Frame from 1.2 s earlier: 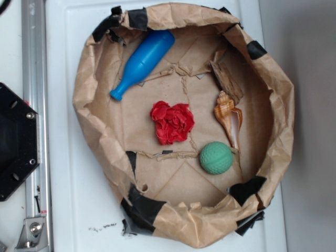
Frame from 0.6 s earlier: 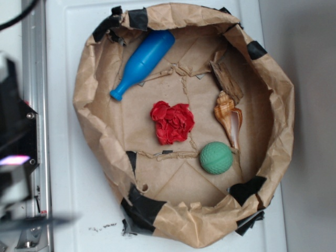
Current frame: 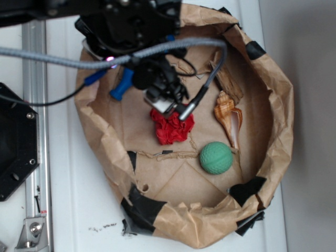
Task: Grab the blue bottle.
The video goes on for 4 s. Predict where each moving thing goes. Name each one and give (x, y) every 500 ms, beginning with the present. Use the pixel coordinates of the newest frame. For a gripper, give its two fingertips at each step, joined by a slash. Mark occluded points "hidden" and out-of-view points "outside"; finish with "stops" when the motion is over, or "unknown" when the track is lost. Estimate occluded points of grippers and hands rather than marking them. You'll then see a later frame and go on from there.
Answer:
blue plastic bottle: (144, 63) (144, 63) (144, 63) (144, 63) (152, 64) (161, 63) (160, 64) (160, 84) (160, 102)
red crumpled paper: (172, 122) (172, 122) (172, 122) (172, 122) (177, 119) (182, 114) (181, 116) (179, 122) (177, 127)
brown paper bag bin: (184, 124) (186, 125) (185, 124) (185, 124) (193, 126) (201, 129) (198, 129) (191, 127) (185, 125)
robot's right gripper: (112, 43)/(157, 76) (138, 48)/(185, 67) (152, 58)/(200, 77) (137, 61)/(181, 81) (130, 37)/(170, 60) (137, 21)/(171, 51) (146, 25)/(171, 50) (150, 42)/(176, 66) (168, 58)/(194, 89)

